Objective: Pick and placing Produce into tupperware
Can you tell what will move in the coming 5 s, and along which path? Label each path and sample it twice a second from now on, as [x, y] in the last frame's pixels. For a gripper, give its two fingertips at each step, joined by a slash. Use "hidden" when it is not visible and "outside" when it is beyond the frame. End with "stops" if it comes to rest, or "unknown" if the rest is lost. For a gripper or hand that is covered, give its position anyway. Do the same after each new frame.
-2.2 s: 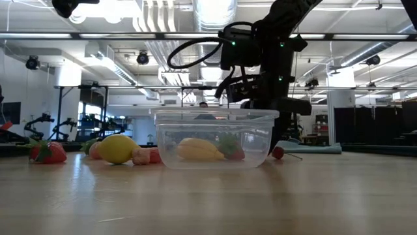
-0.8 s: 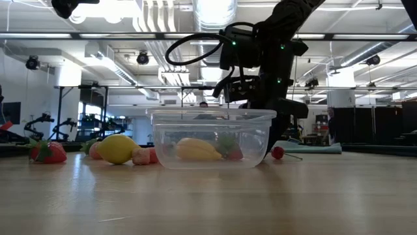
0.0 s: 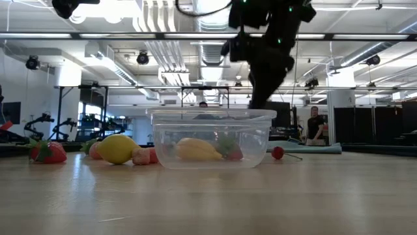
red cherry with stem: [278, 153] [278, 153] [278, 153] [278, 153] [278, 153] [278, 153] [278, 153] [278, 153] [276, 151] [236, 101] [219, 131]
small red fruit: [253, 113] [213, 138] hidden hidden hidden hidden hidden hidden hidden hidden hidden
robot's right gripper: [252, 113]/[251, 113] [225, 106]/[226, 111] [286, 129]/[281, 130] [279, 146]/[275, 144] [275, 153]/[275, 150] [279, 158]/[279, 155] [275, 157]/[273, 153] [275, 157]/[274, 154] [272, 154]/[272, 153] [233, 100]/[234, 104] [207, 102]/[211, 106]

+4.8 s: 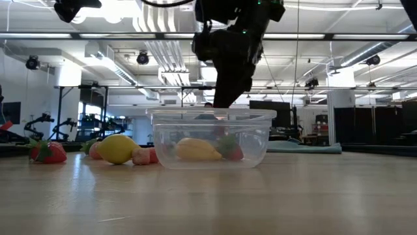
red strawberry: hidden hidden hidden hidden hidden hidden hidden hidden [211, 110] [216, 129] [221, 148]
robot's right gripper: [215, 108]/[218, 112] [205, 98]/[209, 100] [205, 134]/[204, 133] [205, 142]/[205, 140] [206, 148]/[207, 146] [209, 154]/[210, 151] [205, 151]/[207, 149] [205, 144]/[207, 142] [210, 96]/[211, 100] [205, 104]/[211, 108] [192, 84]/[200, 90]

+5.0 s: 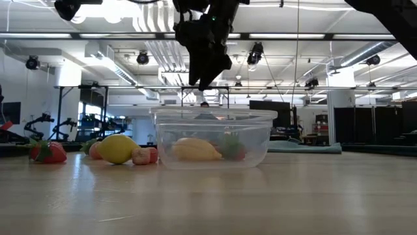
robot's left gripper: outside outside outside outside outside outside outside [86, 34]/[86, 34] [70, 46]/[70, 46] [20, 62]/[20, 62] [12, 78]/[8, 75]
robot's right gripper: [192, 84]/[200, 90] [213, 87]/[217, 93] [221, 69]/[224, 75] [231, 65]/[234, 70] [233, 77]/[237, 82] [226, 73]/[231, 79] [237, 74]/[241, 80] [256, 72]/[257, 79] [260, 45]/[263, 56] [287, 16]/[294, 28] [282, 7]/[290, 18]

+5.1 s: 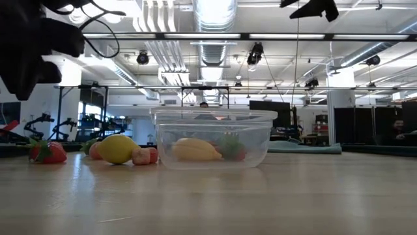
robot's left gripper: [15, 79]/[8, 72] outside outside outside outside outside outside outside outside outside outside
robot's right gripper: [281, 5]/[289, 16] [284, 9]/[292, 17] [284, 12]/[292, 19] [286, 16]/[294, 23] [288, 22]/[297, 28] [288, 26]/[297, 31] stops

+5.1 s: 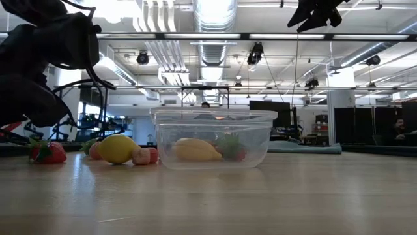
pink toy fruit piece: hidden [1, 130] [123, 92] [172, 95] [191, 99] [181, 136] [180, 152] [185, 153] [189, 155] stops
robot's left gripper: outside outside [120, 81]/[123, 75] [188, 80]/[189, 74] [192, 77]/[193, 70] [190, 83]/[191, 70] [142, 70]/[147, 62] [145, 87]/[150, 83] [166, 99]/[172, 97] [174, 112]/[184, 109] [177, 124]/[184, 123]
robot's right gripper: [288, 26]/[296, 30] [288, 26]/[296, 30] [288, 26]/[296, 30] [291, 32]/[299, 35] [292, 32]/[300, 36] [292, 31]/[301, 37] [291, 33]/[300, 37] [278, 50]/[286, 55] [273, 48]/[282, 54] [270, 49]/[278, 54] [272, 51]/[281, 57]

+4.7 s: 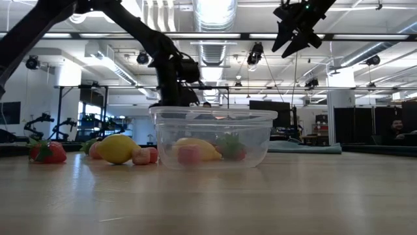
robot's left gripper: [173, 122]/[182, 120] [173, 127]/[180, 126] [160, 105]/[167, 102] [145, 55]/[154, 47] [105, 57]/[117, 47] [82, 73]/[93, 65] [83, 73]/[93, 67] [98, 77]/[108, 71] [157, 107]/[165, 101] [181, 116]/[189, 111] [181, 128]/[188, 125]
robot's right gripper: [272, 51]/[281, 57] [272, 51]/[281, 57] [272, 51]/[281, 58] [242, 89]/[249, 95] [216, 105]/[219, 110] [194, 121]/[199, 126] [182, 128]/[191, 132] [185, 126]/[195, 131] [225, 79]/[232, 86] [238, 58]/[245, 65] [239, 68]/[246, 74]

